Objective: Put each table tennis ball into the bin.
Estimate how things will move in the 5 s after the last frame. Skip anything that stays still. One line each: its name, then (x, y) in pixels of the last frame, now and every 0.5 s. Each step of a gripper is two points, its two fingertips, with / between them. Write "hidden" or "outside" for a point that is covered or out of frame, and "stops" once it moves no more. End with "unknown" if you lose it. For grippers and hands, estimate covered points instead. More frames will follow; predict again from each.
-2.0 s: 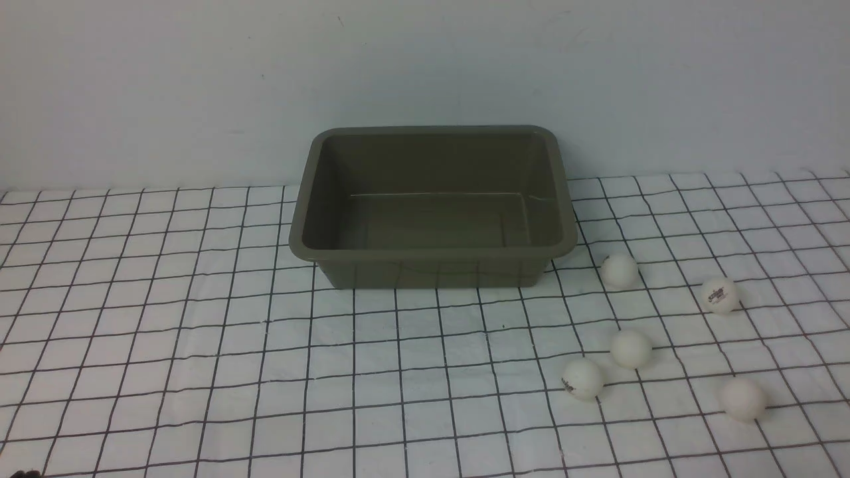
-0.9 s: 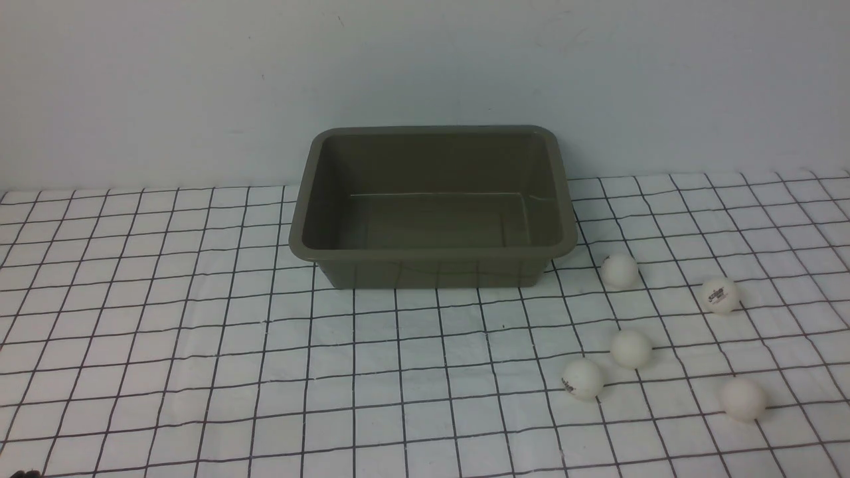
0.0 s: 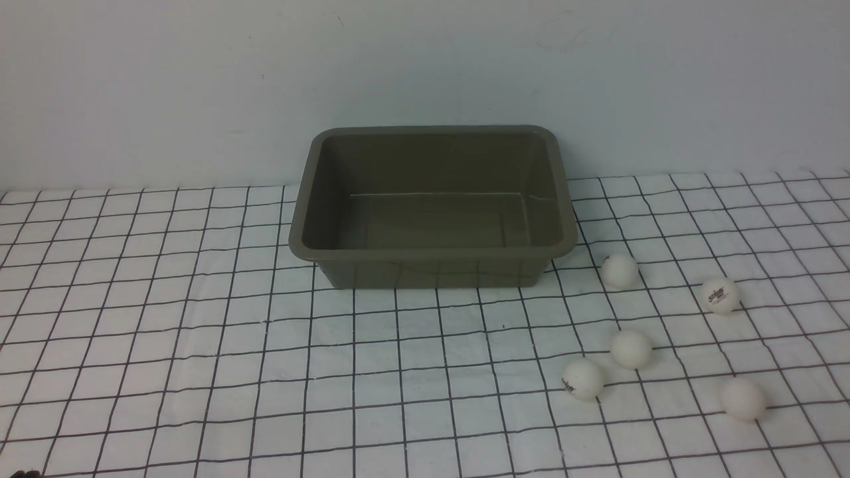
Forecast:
white table tennis ball: (720, 295) (720, 295) (720, 295) (720, 295) (720, 295) (720, 295) (720, 295) (721, 290) (725, 267) (551, 143) (506, 254)
robot's right gripper: outside outside (822, 264)/(822, 264) (785, 245)/(785, 245) (752, 232)/(760, 231) (720, 229)/(770, 223) (701, 277)/(757, 270) (689, 294)/(740, 287) (699, 282)/(733, 278) (539, 136)/(568, 133) (480, 220)/(516, 207)

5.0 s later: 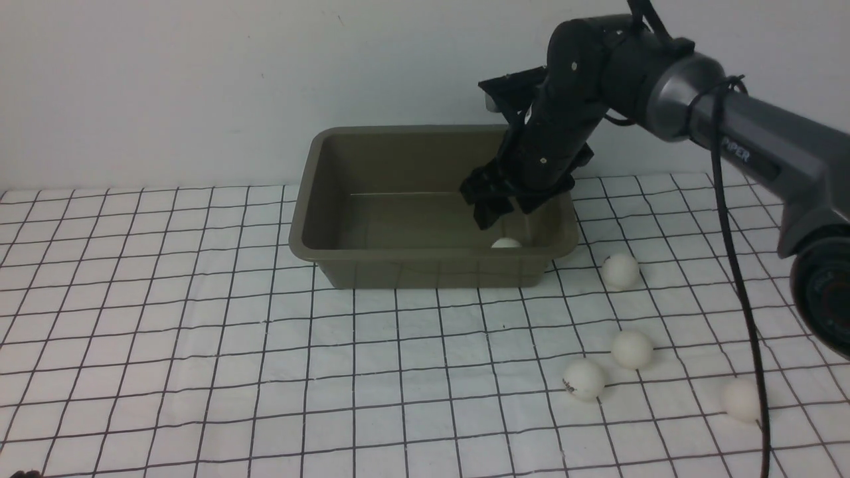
white table tennis ball: (506, 254) hidden (442, 262) (436, 260) (437, 259) (446, 259) (435, 259) (424, 259) (413, 259) hidden hidden
white table tennis ball: (619, 272) (619, 272) (619, 272) (619, 272) (622, 271) (634, 248) (592, 233) (550, 218) (509, 203) (513, 190) (513, 190)
robot's right gripper: (480, 220)/(516, 207) (601, 148)/(651, 134) (605, 253)/(651, 246) (595, 271)/(636, 264) (601, 270)/(631, 265) (543, 143)/(572, 141) (474, 209)/(502, 200) (472, 210)/(507, 200) (529, 93)/(571, 83) (692, 197)/(743, 180) (656, 321)/(702, 307)

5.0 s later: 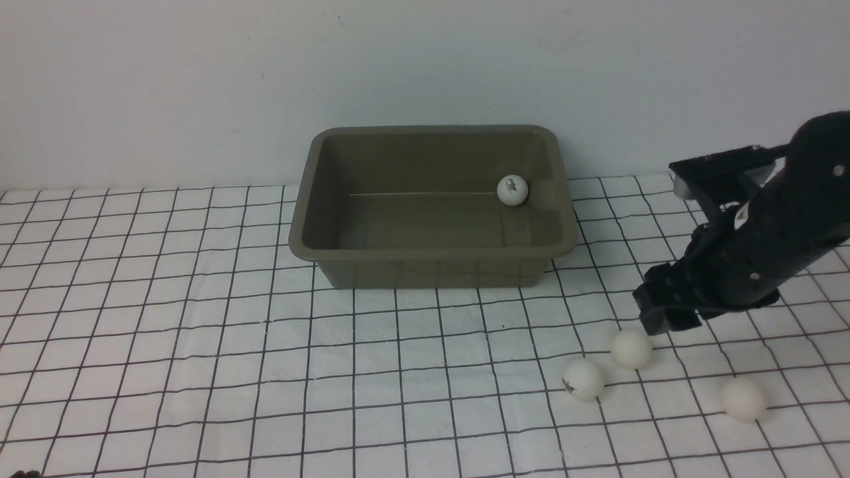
white table tennis ball: (631, 348) (631, 348) (634, 349) (632, 301) (590, 183) (514, 201) (492, 255) (463, 260) (446, 261) stops
robot's right gripper: (656, 321)/(702, 307) (625, 340)/(667, 329) (612, 342)/(653, 332) (614, 341)/(646, 333) (554, 161)/(587, 154) (488, 204)/(517, 198) (482, 166)/(519, 158) (596, 169)/(643, 152) (581, 318)/(624, 304) (555, 361)/(595, 346) (561, 365)/(600, 350)

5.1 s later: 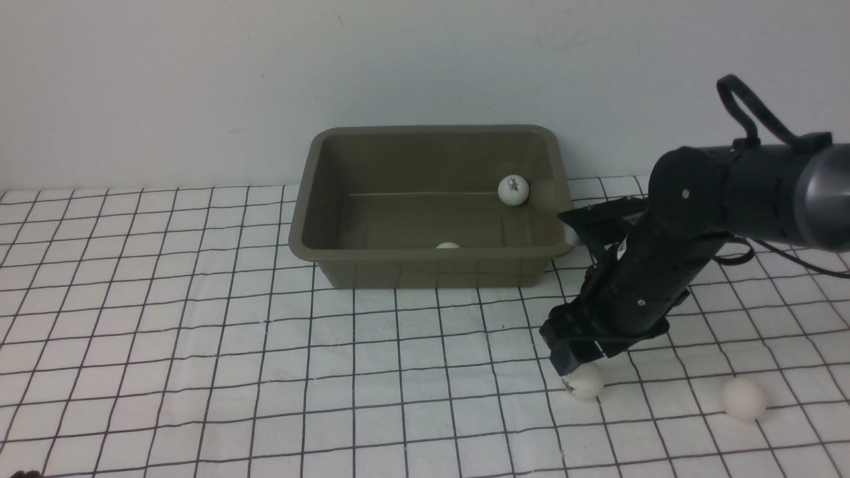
white table tennis ball: (448, 259) (456, 259) (465, 259) (465, 259) (463, 259) (462, 259) (462, 259) hidden hidden hidden hidden
white table tennis ball: (583, 378) (583, 378) (583, 378) (586, 380) (555, 293) (502, 147) (483, 208) (440, 259) (419, 260) (402, 260) (389, 260)
robot's right gripper: (561, 365)/(600, 350) (563, 365)/(602, 349) (562, 373)/(602, 358) (560, 391)/(598, 377) (555, 357)/(585, 345) (481, 149)/(512, 138) (459, 220)/(487, 208) (484, 150)/(520, 131) (739, 73)/(798, 49) (759, 322)/(815, 304) (732, 398)/(784, 385)

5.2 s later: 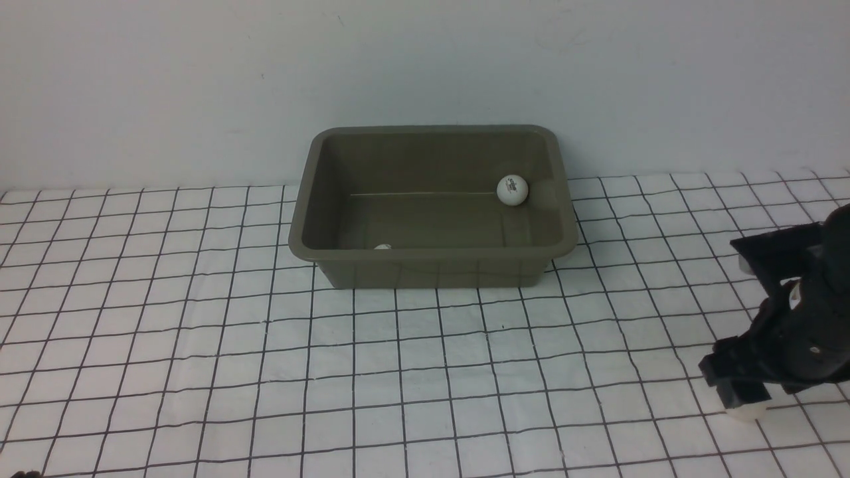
white table tennis ball: (384, 260) (398, 260) (402, 260) (397, 260) stops
white table tennis ball: (744, 398) (753, 397) (738, 388) (626, 279) (513, 170) (485, 242) (434, 228) (386, 234) (384, 235) (387, 236) (418, 234)
robot's right gripper: (727, 399)/(778, 387) (718, 405)/(768, 399) (711, 389)/(748, 386) (612, 190)/(643, 191) (488, 169)/(514, 167) (478, 182)/(511, 180) (561, 13)/(575, 11) outside outside outside outside

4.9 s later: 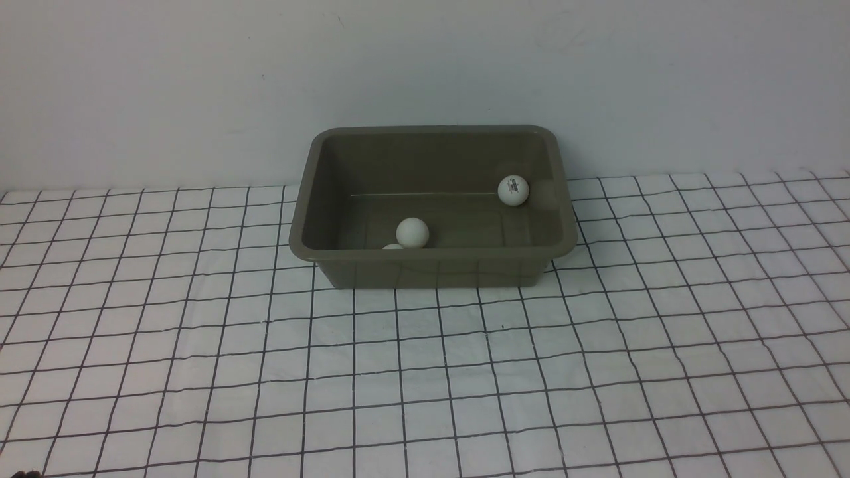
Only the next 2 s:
white table tennis ball: (412, 234) (444, 235) (466, 232) (478, 224) (478, 220)

